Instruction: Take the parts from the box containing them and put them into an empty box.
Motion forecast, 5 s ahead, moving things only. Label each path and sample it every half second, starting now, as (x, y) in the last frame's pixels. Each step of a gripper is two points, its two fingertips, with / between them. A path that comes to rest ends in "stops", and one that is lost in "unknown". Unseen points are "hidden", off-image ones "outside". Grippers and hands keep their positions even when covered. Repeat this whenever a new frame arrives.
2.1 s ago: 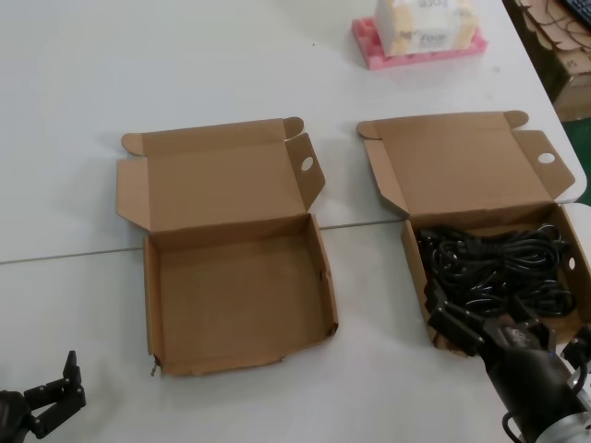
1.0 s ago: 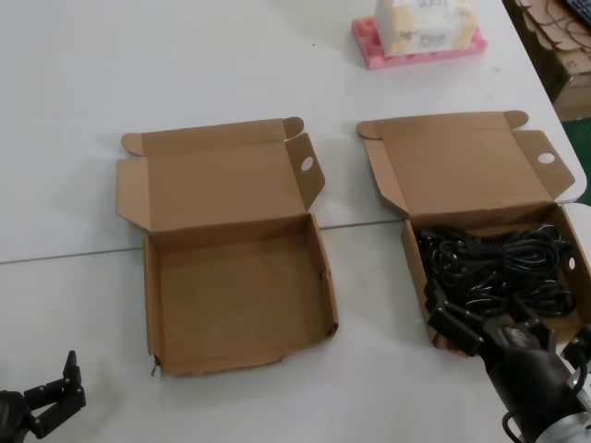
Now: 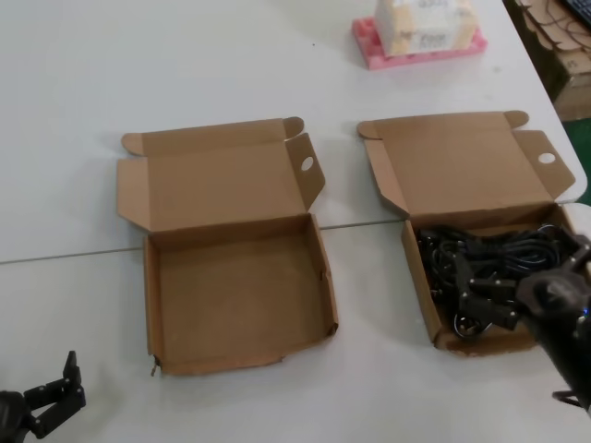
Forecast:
black bundled power cord: (496, 255) (496, 255) (496, 255) (495, 252) (493, 248) (486, 248) (488, 240) (505, 219) (407, 225) (239, 235) (224, 255)
black bundled power cord: (498, 265) (498, 265) (498, 265) (498, 264) (498, 262) (497, 260) (506, 252) (529, 237) (426, 265) (247, 281) (243, 290)
right gripper: (458, 255)/(560, 228) (464, 282)/(546, 217) (481, 289)/(544, 215) (485, 281)/(537, 209) (486, 271)/(529, 202) (493, 262)/(518, 221) (503, 254)/(515, 233) (515, 245)/(525, 226) (426, 258)/(436, 240) (261, 271)/(271, 254) (247, 281)/(256, 265)

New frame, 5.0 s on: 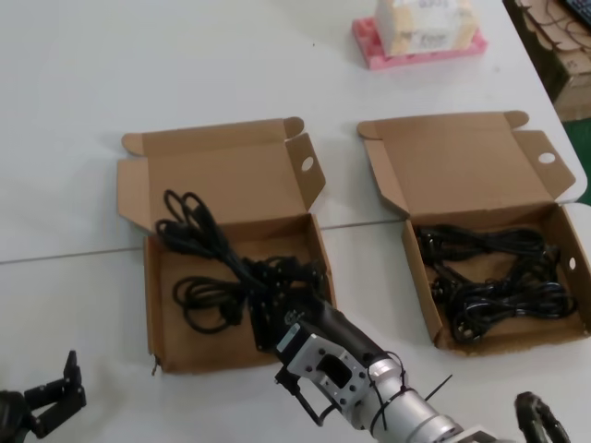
black bundled power cord: (224, 255) (220, 264) (214, 270) (232, 272) (246, 273) (259, 274) (264, 274) stops
right gripper: (247, 281)/(256, 265) (243, 283)/(256, 258) (234, 296)/(265, 244) (248, 309)/(310, 242) (284, 303)/(360, 251) (325, 293)/(410, 262) (370, 286)/(457, 276) (419, 281)/(502, 293) (432, 279)/(515, 296) stops

